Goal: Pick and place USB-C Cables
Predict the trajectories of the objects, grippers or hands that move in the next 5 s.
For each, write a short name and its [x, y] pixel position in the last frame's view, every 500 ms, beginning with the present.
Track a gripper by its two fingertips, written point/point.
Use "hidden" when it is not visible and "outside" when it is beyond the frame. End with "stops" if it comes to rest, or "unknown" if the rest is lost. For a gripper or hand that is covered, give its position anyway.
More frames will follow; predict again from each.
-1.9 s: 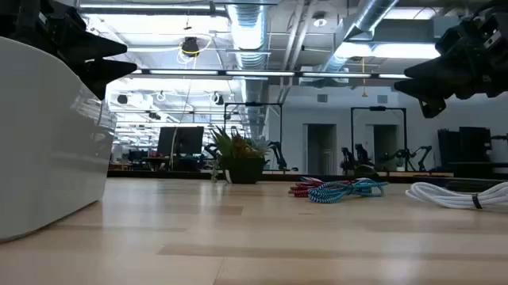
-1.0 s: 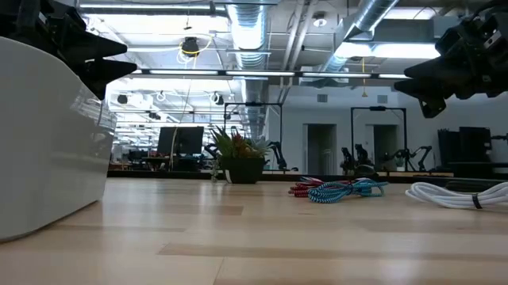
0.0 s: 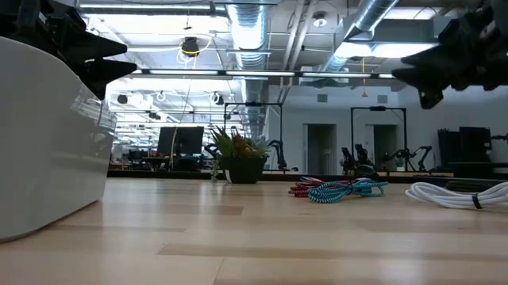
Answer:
black coiled cable: [479, 187] [479, 187] [479, 187] [479, 187] [479, 187] [479, 187] [458, 180] [413, 153] [329, 93] [245, 33] [206, 8]
robot's left gripper: [135, 68]/[126, 53] [136, 70]/[129, 52] [136, 32]/[129, 9] [163, 20]/outside [176, 23]/[180, 4] [175, 28]/[179, 9] [175, 28]/[179, 9] [177, 25]/[179, 6] [199, 17]/outside [215, 20]/outside [213, 6]/outside
robot's right gripper: [399, 60]/[390, 74] [401, 36]/[391, 56] [398, 38]/[394, 55] [451, 123]/[457, 125] [485, 166]/[487, 158] outside [495, 194]/[496, 194] [372, 138]/[372, 138] [273, 60]/[273, 60] [221, 19]/[221, 20] [202, 8]/[202, 8]

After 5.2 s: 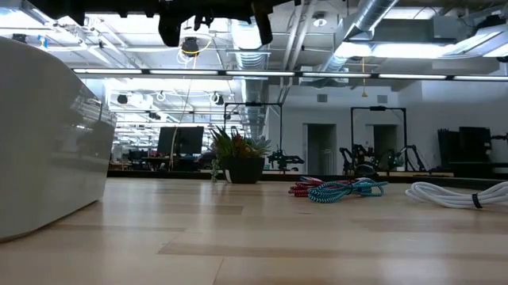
robot's left gripper: [213, 2]/outside outside outside outside outside outside outside [2, 123]/outside [121, 11]/[88, 4] outside outside
robot's right gripper: [201, 7]/[202, 7] [200, 3]/[205, 14] outside outside outside outside outside outside [375, 54]/[381, 67] [433, 116]/[435, 127] [451, 107]/[452, 127]

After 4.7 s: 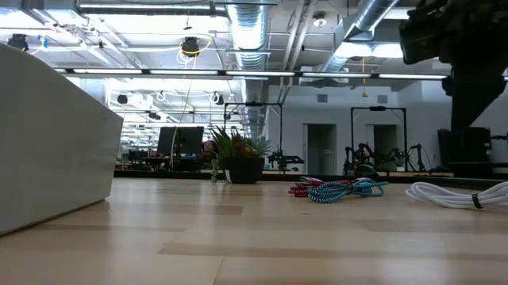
white coiled cable: [467, 196] [467, 196] [467, 196] [470, 196] [472, 196] [414, 99] [359, 21] [316, 15] [273, 9] [252, 6] [245, 4]
robot's left gripper: outside [228, 19]/outside [236, 25]/[230, 1] [235, 25]/outside [234, 24]/outside [234, 23]/outside [238, 1]/outside outside outside outside outside
robot's right gripper: [457, 118]/[458, 132] [442, 115]/[448, 131] [466, 175]/[467, 177] [489, 208]/[482, 203] [497, 217]/[496, 213] [421, 150]/[421, 150] [339, 4]/[339, 4] outside outside outside outside

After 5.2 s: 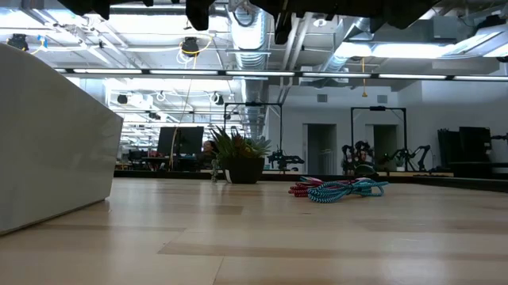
white coiled cable: [243, 4] [243, 4] [242, 8] [227, 13] [167, 9] [92, 20] [48, 27] hidden hidden hidden hidden
robot's left gripper: outside outside outside outside outside outside [83, 24]/[82, 23] [22, 94]/[22, 94] [16, 151]/[16, 151] [24, 184]/[26, 184] [63, 164]/[69, 160]
robot's right gripper: outside outside outside outside/[282, 1] [350, 20]/[345, 46] [380, 22]/[372, 51] [380, 21]/[373, 50] [380, 21]/[373, 50] [381, 22]/[373, 50] [383, 25]/[374, 53] [384, 26]/[375, 54]

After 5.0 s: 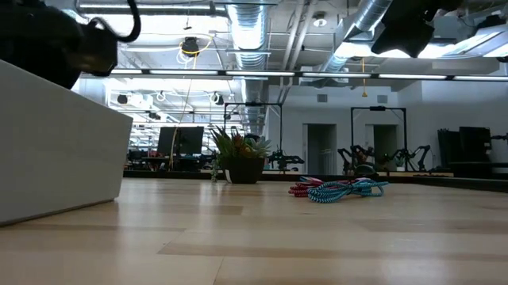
blue braided cable: [348, 191] [348, 191] [348, 191] [348, 191] [347, 190] [342, 185] hidden hidden hidden hidden [273, 16]
red braided cable: [324, 188] [324, 188] [324, 188] [324, 188] [325, 187] [333, 186] [337, 186] stops
robot's left gripper: [63, 164]/[69, 160] [97, 84]/[88, 77] [156, 10]/[148, 1] outside [178, 11]/outside [181, 10]/outside [192, 7]/outside outside outside outside outside
robot's right gripper: [384, 26]/[375, 54] [375, 35]/[366, 58] [368, 66]/[355, 79] [369, 166]/[348, 160] [375, 201]/[353, 193] [363, 195]/[363, 195] [333, 110]/[333, 110] outside outside outside [265, 2]/[265, 3]

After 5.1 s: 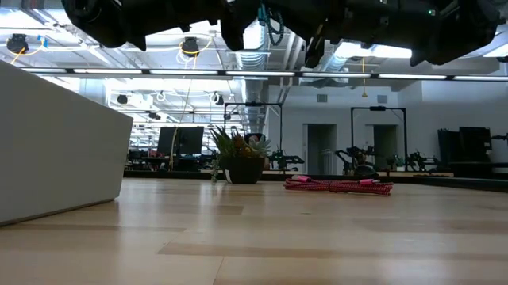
blue braided cable: [271, 18] [271, 19] [254, 23] [164, 28] [37, 21] [54, 49] hidden hidden hidden hidden hidden
white plastic bin: [60, 145] [60, 145] [60, 145] [60, 145] [60, 145] [60, 145] [61, 138] [65, 116] [69, 144] stops
robot's left gripper: outside outside [267, 4]/[267, 4] [197, 15]/[197, 14] [76, 22]/[76, 22] [22, 76]/[22, 75] [18, 144]/[19, 142] [27, 146]/[39, 130] [80, 46]/outside outside outside
robot's right gripper: [265, 2]/[264, 4] [265, 2]/[264, 7] [267, 2]/[264, 26] [306, 1]/[300, 24] [313, 19]/[308, 40] [316, 29]/[311, 49] [318, 34]/[313, 53] [319, 36]/[313, 55] [333, 119]/[336, 125] [345, 141]/[349, 144] [339, 186]/[343, 182]

